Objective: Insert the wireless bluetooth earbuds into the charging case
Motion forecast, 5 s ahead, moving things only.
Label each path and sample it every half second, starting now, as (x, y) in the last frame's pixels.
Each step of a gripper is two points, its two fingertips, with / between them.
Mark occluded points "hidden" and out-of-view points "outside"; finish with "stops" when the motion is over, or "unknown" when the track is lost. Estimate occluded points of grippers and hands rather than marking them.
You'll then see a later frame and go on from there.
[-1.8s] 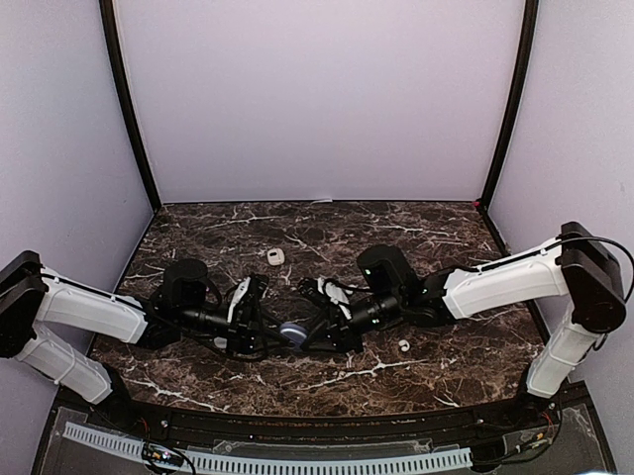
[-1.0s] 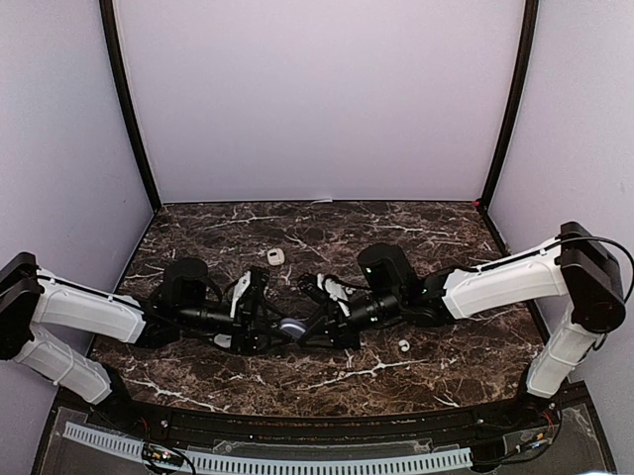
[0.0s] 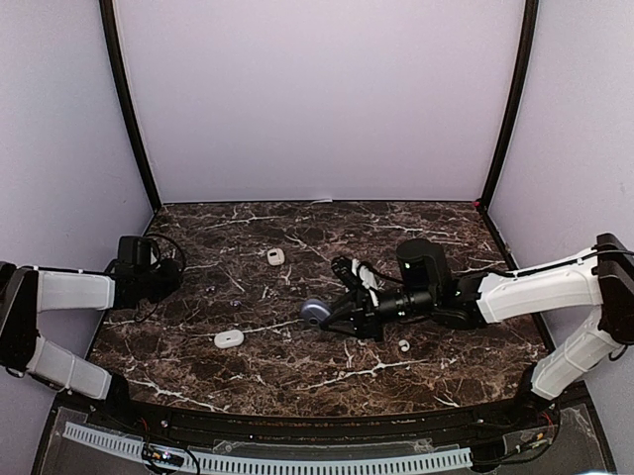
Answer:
purple charging case: (316, 313) (320, 313) (321, 313) (322, 314) (327, 315) (329, 316) (333, 316) stops
white oval case: (229, 339) (229, 339) (229, 339) (231, 343) (243, 361) stops
purple earbud: (210, 290) (210, 290) (212, 290) hidden hidden (239, 297) (240, 297) (250, 297) hidden (288, 292) (288, 292)
purple earbud: (236, 304) (236, 304) (236, 304) hidden (285, 334) stops
left gripper: (181, 268)/(179, 281) (189, 273)/(186, 283) (208, 284)/(203, 293) (256, 305)/(252, 314) (280, 309)/(274, 317) (234, 286)/(229, 296) (217, 290)/(214, 300) (255, 295)/(252, 305) (292, 318)/(288, 328) (265, 287)/(261, 297) (278, 283)/(275, 294)
right gripper: (325, 315)/(321, 327) (329, 316)/(326, 327) (330, 316)/(327, 328) (331, 316)/(328, 329) (336, 317)/(333, 329) (338, 319)/(335, 330) (342, 318)/(339, 331) stops

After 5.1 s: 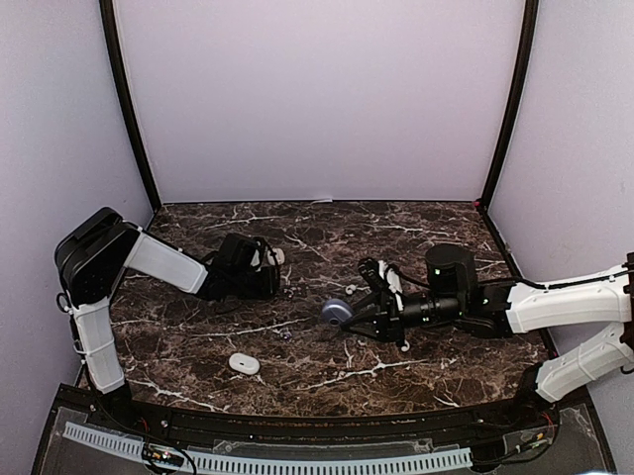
purple charging case: (337, 313) (334, 316) (328, 315) (314, 314) (302, 315) (299, 318) stops
purple earbud: (288, 292) (322, 323) (327, 328) hidden hidden hidden hidden hidden hidden hidden hidden
left gripper: (280, 283)/(277, 294) (313, 307)/(309, 318) (277, 258)/(275, 264) (266, 264)/(269, 282) (269, 279)/(274, 309) (281, 298)/(283, 333) (290, 308)/(291, 332) (292, 314)/(293, 330) (292, 315)/(293, 330) (292, 321)/(292, 333) (293, 321)/(293, 335)
right gripper: (346, 316)/(343, 328) (343, 318)/(340, 331) (337, 317)/(333, 329) (323, 316)/(319, 328) (312, 315)/(308, 327) (309, 317)/(305, 331) stops

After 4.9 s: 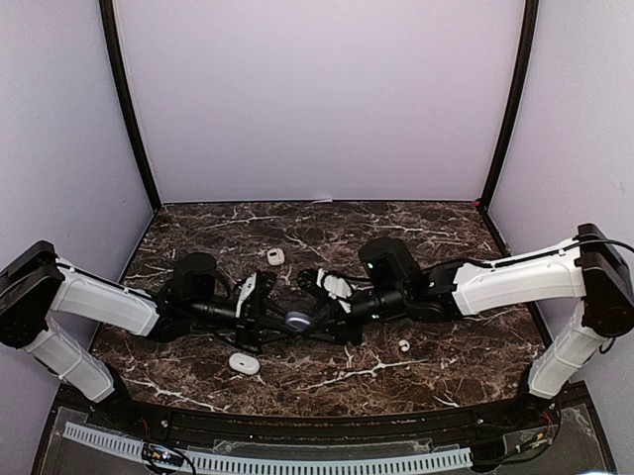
purple charging case: (298, 322) (301, 328) (298, 325) (284, 316) (270, 307) (266, 307) (265, 308) (265, 310) (266, 313) (266, 316) (271, 323)
left gripper: (293, 320)/(293, 333) (294, 327)/(294, 342) (292, 326)/(292, 340) (278, 320)/(280, 331) (267, 313)/(269, 323) (263, 314)/(264, 324) (263, 316)/(263, 324) (263, 318)/(264, 327) (263, 320)/(264, 329) (263, 323)/(264, 332) (266, 328)/(268, 339)
right gripper: (308, 321)/(304, 334) (308, 317)/(310, 323) (314, 311)/(312, 327) (329, 311)/(328, 321) (336, 311)/(337, 316) (330, 314)/(333, 320) (327, 321)/(332, 328) (325, 326)/(330, 331) (324, 329)/(328, 334) (322, 332)/(326, 336) (315, 329)/(318, 333)

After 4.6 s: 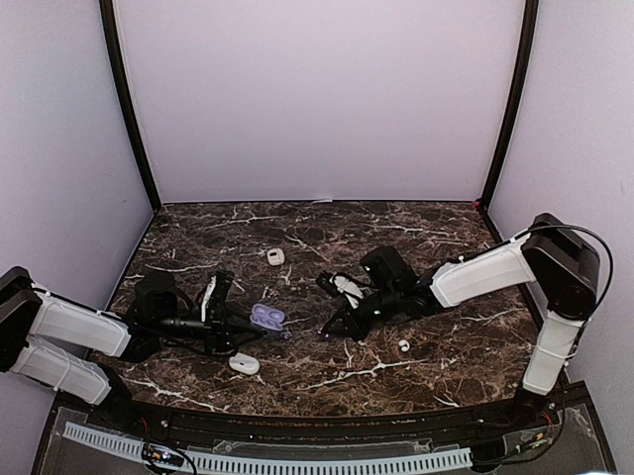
purple charging case: (267, 318) (272, 325) (277, 332) (282, 338) (284, 338) (283, 337) (283, 336) (281, 327) (263, 309) (245, 291) (240, 287)
purple earbud: (323, 334) (313, 331) (304, 327) (294, 324) (284, 326) (276, 332) (274, 334) (272, 328) (256, 312) (239, 296) (233, 291)
left gripper: (263, 325)/(265, 333) (267, 330)/(269, 341) (271, 335)/(274, 348) (275, 339)/(278, 353) (277, 339)/(280, 354) (277, 338)/(280, 352) (277, 337)/(280, 351) (274, 331)/(275, 345) (258, 316)/(260, 328) (242, 301)/(246, 310) (238, 297)/(242, 305)
right gripper: (321, 332)/(325, 335) (313, 328)/(316, 332) (305, 325)/(307, 329) (296, 322)/(297, 327) (286, 323)/(287, 328) (278, 329)/(279, 334) (276, 331)/(277, 336) (292, 323)/(291, 336) (296, 333)/(297, 343) (300, 344)/(303, 350) (290, 340)/(294, 347)

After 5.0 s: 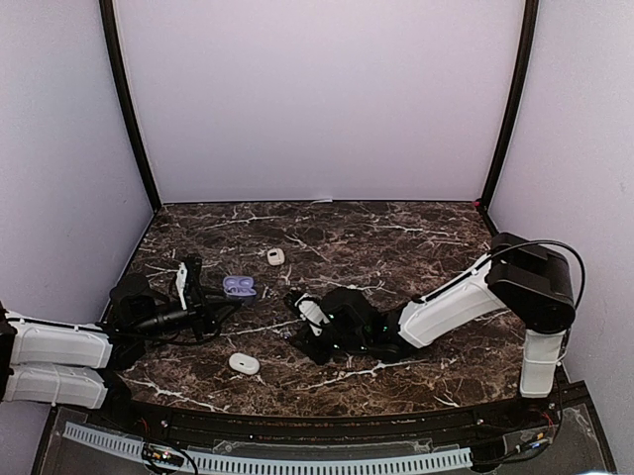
purple charging case: (240, 287) (240, 288) (240, 288) (241, 289) (243, 293) (243, 296) (231, 287) (224, 283) (225, 287) (227, 289) (234, 295)
purple earbud: (233, 291) (233, 292) (234, 292) (234, 293) (236, 297) (235, 299) (225, 291) (218, 288) (220, 291) (221, 293) (227, 299)
left gripper: (238, 297)/(242, 305) (238, 298)/(242, 306) (239, 298)/(242, 306) (239, 299)/(243, 307) (241, 302)/(245, 310) (241, 305)/(245, 312) (232, 297)/(236, 304) (225, 293)/(229, 299) (226, 296)/(230, 303) (227, 298)/(231, 305) (234, 304)/(238, 311)
right gripper: (288, 338)/(293, 345) (285, 337)/(290, 343) (282, 335)/(286, 342) (284, 335)/(288, 342) (304, 329)/(309, 336) (320, 314)/(325, 320) (295, 316)/(300, 323) (278, 316)/(286, 326) (278, 321)/(286, 333) (280, 326)/(285, 335) (290, 323)/(295, 330)

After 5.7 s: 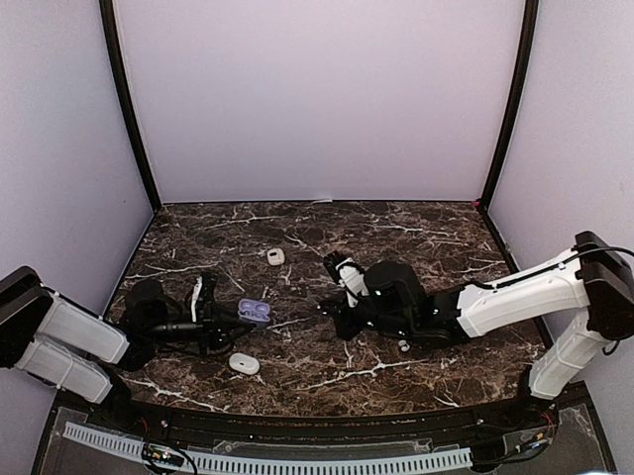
purple charging case: (254, 311) (269, 313) (278, 314) (278, 317) (278, 318) (278, 319) (278, 319) (278, 320) stops
purple earbud: (246, 314) (260, 315) (267, 316) (267, 318) (267, 320) (267, 321) (267, 321) stops
purple earbud: (321, 308) (321, 303) (310, 306) (299, 314) (290, 317) (286, 317) (282, 321) (282, 324) (283, 327) (285, 330) (286, 332)
left gripper: (252, 320)/(255, 328) (264, 320)/(268, 330) (271, 321)/(274, 332) (271, 322)/(274, 335) (271, 323)/(274, 336) (271, 324)/(274, 336) (271, 324)/(274, 336) (271, 325)/(274, 337) stops
right gripper: (320, 305)/(323, 311) (322, 300)/(323, 305) (312, 303)/(313, 308) (300, 310)/(301, 315) (292, 312)/(293, 318) (288, 314)/(288, 319) (284, 317)/(285, 322) (283, 318)/(284, 325) (283, 318)/(285, 326) (287, 315)/(288, 324) (290, 312)/(290, 323)

